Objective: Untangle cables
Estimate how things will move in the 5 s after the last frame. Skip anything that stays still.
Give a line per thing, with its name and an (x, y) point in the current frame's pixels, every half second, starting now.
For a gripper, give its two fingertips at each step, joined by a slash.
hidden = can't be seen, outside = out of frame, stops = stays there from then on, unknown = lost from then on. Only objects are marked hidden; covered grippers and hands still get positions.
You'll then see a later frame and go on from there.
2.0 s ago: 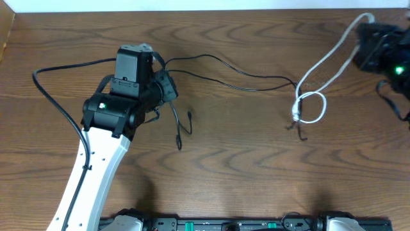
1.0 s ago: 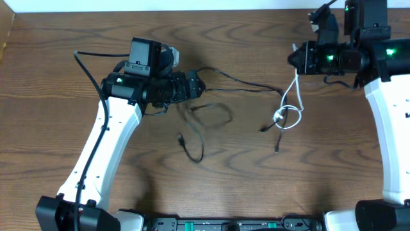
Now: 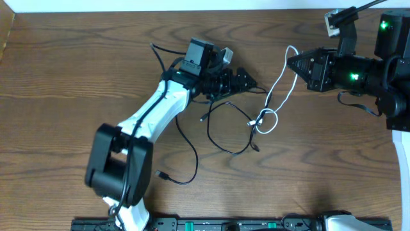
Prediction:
white cable: (276, 96) (277, 96) (278, 96) (265, 110) (253, 123) (241, 132) (235, 125) (232, 123) stops
long black cable: (208, 125) (210, 126) (210, 126) (208, 125) (206, 123) (203, 122) (200, 121) stops
short black cable: (236, 121) (236, 120) (236, 120) (236, 117) (235, 114) (234, 111) (231, 110) stops
robot's left gripper: (237, 91)/(257, 84) (256, 101)/(272, 88) (265, 99)/(279, 86) (273, 98)/(273, 98) (251, 84)/(251, 83) (241, 74)/(242, 73) (236, 69)/(237, 68) stops
robot's right gripper: (288, 62)/(288, 62) (289, 62)/(289, 62) (290, 62)/(290, 62) (300, 64)/(300, 64) (338, 69)/(344, 72) (280, 78)/(294, 77) (256, 97)/(268, 95) (249, 105)/(259, 102) (245, 110)/(251, 100) (239, 113)/(243, 100) (240, 108)/(241, 107)

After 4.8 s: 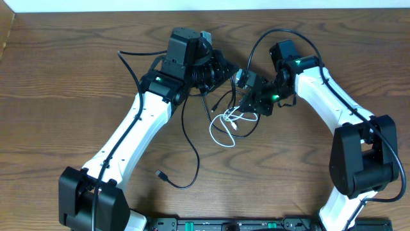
white cable: (231, 123) (234, 122) (240, 123) (262, 103) (326, 77) (384, 57) (379, 69) (373, 73) stops
long black cable: (199, 121) (195, 119) (191, 117) (188, 117) (189, 117) (190, 119) (194, 120) (207, 114) (211, 111) (210, 110) (208, 108)
robot's left gripper: (237, 68)/(237, 67) (228, 63)/(228, 62) (211, 55)/(211, 54) (203, 53)/(203, 52) (202, 56)/(202, 55) (217, 63)/(218, 63) (222, 69)/(223, 68) (214, 108)/(237, 102) (190, 107)/(213, 97) (185, 106)/(209, 94) (184, 106)/(208, 94)
robot's right gripper: (240, 109)/(241, 106) (242, 108)/(242, 108) (259, 110)/(259, 110) (282, 84)/(282, 84) outside outside (409, 36)/outside (392, 22)/outside (307, 45)/(332, 52) (263, 72)/(279, 76) (249, 80)/(257, 82)

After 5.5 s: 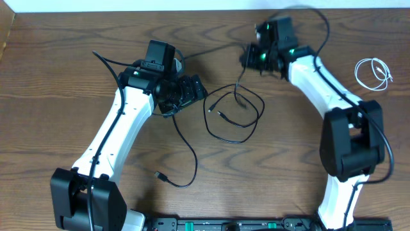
long black cable: (202, 103) (260, 69) (330, 51) (369, 61) (373, 72) (378, 76) (380, 80) stops
short black cable: (234, 113) (234, 113) (234, 113) (234, 113) (234, 113) (234, 113) (234, 113) (234, 113) (234, 113) (235, 113) (235, 124)
robot's left gripper: (183, 106)/(207, 94) (182, 106)/(207, 94) (183, 106)/(207, 94) (182, 106)/(207, 94) (182, 106)/(207, 94) (183, 106)/(207, 93) (183, 103)/(207, 91) (169, 101)/(192, 87) (165, 104)/(188, 89) stops
robot's right gripper: (241, 55)/(241, 55) outside outside outside outside outside (336, 62)/(360, 76) (271, 96)/(286, 97) (251, 113)/(262, 112) (257, 119)/(265, 118) (263, 120)/(263, 120)

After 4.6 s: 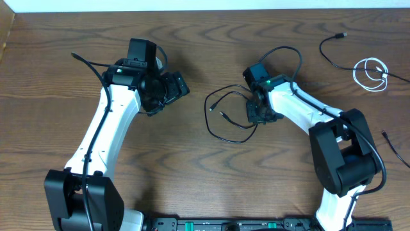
short black cable: (235, 114) (235, 127) (251, 112) (269, 98) (292, 88) stops
robot's right gripper: (258, 118)/(265, 118) (263, 120)/(263, 120) (270, 107)/(270, 107) (318, 35)/(318, 35) outside (373, 20)/(399, 30) (316, 60)/(336, 63) (309, 86)/(335, 88) (303, 100)/(319, 104) (302, 100)/(313, 105) (309, 105)/(314, 108)

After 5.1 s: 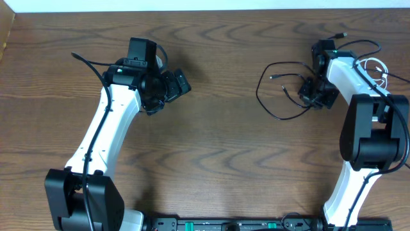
short black cable: (292, 90) (287, 91) (295, 78) (313, 86) stops
robot's right gripper: (311, 105)/(314, 106) (312, 104)/(312, 104) (335, 37)/(335, 37) outside outside (365, 29)/(383, 32) (303, 59)/(319, 57) (281, 76)/(291, 76) (269, 73)/(279, 74) (271, 78)/(278, 79) (280, 81)/(280, 81)

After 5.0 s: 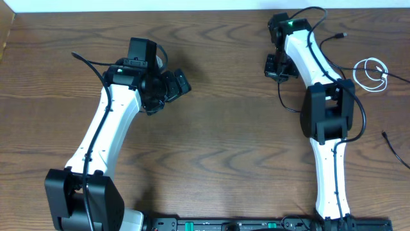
white cable: (371, 74) (373, 74) (392, 75) stops
short black cable: (315, 87) (340, 90) (368, 101) stops
robot's right gripper: (280, 81)/(280, 81) (315, 77)/(315, 77) outside (378, 46)/(399, 58) (325, 52)/(363, 54) (329, 80)/(372, 80) (331, 92)/(376, 87) (327, 108)/(375, 99) (308, 126)/(349, 117) (298, 132)/(335, 121) (302, 132)/(339, 124)

